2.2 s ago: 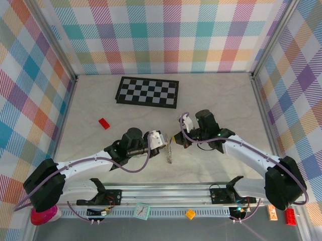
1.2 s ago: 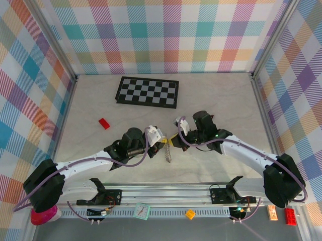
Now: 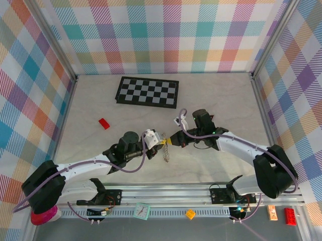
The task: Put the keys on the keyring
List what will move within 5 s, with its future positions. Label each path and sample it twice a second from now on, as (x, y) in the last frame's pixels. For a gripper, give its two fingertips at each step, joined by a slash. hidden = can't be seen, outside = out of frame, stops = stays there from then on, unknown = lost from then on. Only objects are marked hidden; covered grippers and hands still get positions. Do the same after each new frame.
large metal keyring: (166, 148) (167, 149) (166, 150) (163, 152) (157, 149) (153, 150) (152, 151) (151, 150) (155, 151) (159, 152) (163, 154)
key with black tag: (167, 143) (170, 149) (173, 152) (174, 153) (174, 153) (174, 154) (174, 154) (173, 154) (172, 153) stops
robot's left gripper: (165, 141)/(165, 141) (167, 140)/(167, 140) (168, 142)/(168, 142) (161, 141)/(161, 141) (152, 139)/(152, 139) (149, 140)/(149, 140) (149, 140)/(149, 140) (149, 140)/(149, 140) (150, 141)/(150, 141) (158, 143)/(158, 143) (162, 146)/(162, 146)
robot's right gripper: (168, 141)/(168, 141) (171, 137)/(175, 134) (175, 138)/(178, 131) (179, 135)/(184, 133) (170, 148)/(175, 147) (170, 152)/(174, 151) (171, 151)/(174, 150) (172, 151)/(173, 150) (173, 146)/(173, 146) (174, 147)/(174, 147) (171, 150)/(171, 150)

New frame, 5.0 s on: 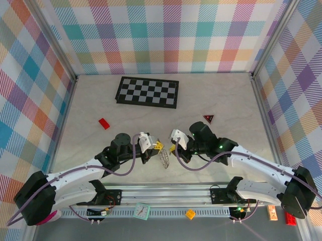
key with black tag: (171, 152) (168, 150) (166, 148) (165, 146) (165, 147) (167, 148) stops
robot's left gripper: (162, 146)/(162, 146) (163, 147)/(163, 147) (163, 146)/(163, 146) (162, 145)/(162, 145) (162, 143)/(162, 143) (163, 143)/(163, 143) (163, 143)/(163, 143) (163, 144)/(163, 144) (163, 145)/(163, 145) (163, 144)/(163, 144) (157, 140)/(160, 146)
robot's right gripper: (171, 150)/(171, 150) (167, 149)/(167, 149) (166, 147)/(166, 147) (166, 144)/(166, 144) (165, 144)/(165, 144) (166, 144)/(167, 142) (168, 143)/(169, 141) (168, 146)/(169, 140) (165, 147)/(165, 144) (163, 146)/(163, 146) (164, 144)/(164, 144)

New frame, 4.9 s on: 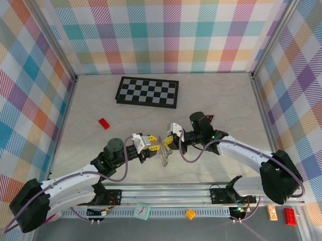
large metal keyring: (163, 152) (162, 153) (162, 153) (163, 155) (163, 156) (163, 155) (163, 155) (160, 155) (154, 153) (151, 150) (151, 150)
robot's left gripper: (157, 140)/(160, 146) (158, 144)/(160, 148) (160, 147)/(161, 149) (161, 149)/(161, 149) (161, 149)/(161, 149) (161, 148)/(161, 149) (161, 149)/(161, 149) (158, 148)/(158, 148) (152, 145)/(152, 145) (149, 143)/(149, 143) (148, 143)/(148, 143)
robot's right gripper: (164, 144)/(164, 144) (163, 146)/(163, 146) (162, 148)/(162, 148) (168, 148)/(168, 144) (164, 150)/(164, 147) (163, 148)/(163, 148) (163, 149)/(163, 149) (172, 138)/(174, 134) (167, 147)/(172, 145) (167, 149)/(174, 149) (166, 151)/(173, 153)

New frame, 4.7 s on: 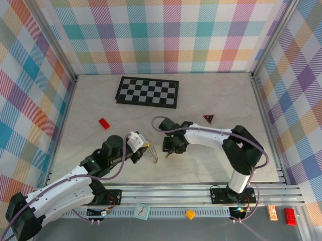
large metal keyring: (151, 150) (151, 150) (151, 150) (151, 150) (153, 151) (156, 153) stops
key with black tag: (168, 150) (168, 150) (168, 150) (169, 150) hidden (180, 152) (180, 152) (180, 152) (180, 152) (177, 150) (172, 145)
robot's left gripper: (149, 143)/(149, 143) (148, 142)/(148, 142) (149, 142)/(149, 142) (149, 142)/(149, 142) (151, 145)/(151, 145) (155, 146)/(155, 146) stops
robot's right gripper: (166, 150)/(174, 151) (166, 151)/(172, 153) (166, 151)/(169, 152) (168, 150)/(168, 150) (173, 149)/(173, 149) (177, 151)/(177, 151) (177, 153)/(177, 153) (175, 153)/(177, 152) (175, 152)/(176, 152) (176, 151)/(176, 151) (175, 142)/(175, 142)

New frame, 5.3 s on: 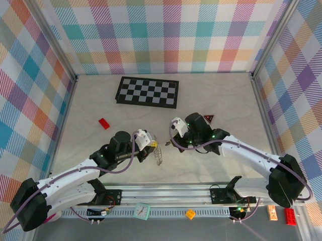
large metal keyring: (157, 151) (158, 150) (158, 150) (158, 149) (158, 148) (158, 148) (158, 151) (161, 152) (164, 156) stops
key with black tag: (170, 143) (166, 143) (163, 143) (161, 143) (161, 143) (160, 144) (160, 146) (162, 151) (165, 152) stops
robot's left gripper: (157, 144)/(157, 144) (157, 143)/(157, 143) (158, 143)/(158, 143) (158, 143)/(158, 143) (157, 144)/(157, 144) (157, 144)/(157, 144) (158, 144)/(158, 144) (160, 147)/(160, 147) (162, 148)/(162, 148) (162, 148)/(162, 148) (160, 146)/(161, 149)
robot's right gripper: (170, 141)/(170, 141) (163, 144)/(163, 144) (161, 143)/(161, 143) (161, 142)/(161, 142) (161, 142)/(161, 142) (160, 143)/(160, 143) (162, 142)/(165, 140) (168, 145)/(170, 140) (165, 149)/(165, 144) (164, 150)/(164, 148) (164, 150)/(164, 150)

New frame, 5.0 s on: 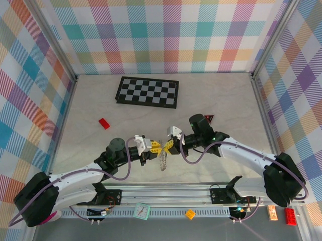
robot's right gripper: (164, 150)/(164, 150) (163, 150)/(163, 150) (163, 152)/(163, 148) (171, 154)/(172, 148) (167, 153)/(168, 147) (165, 149)/(165, 148) (166, 150)/(166, 149) (166, 151)/(166, 146) (165, 150)/(165, 150) (165, 151)/(165, 150) (165, 151)/(165, 147)

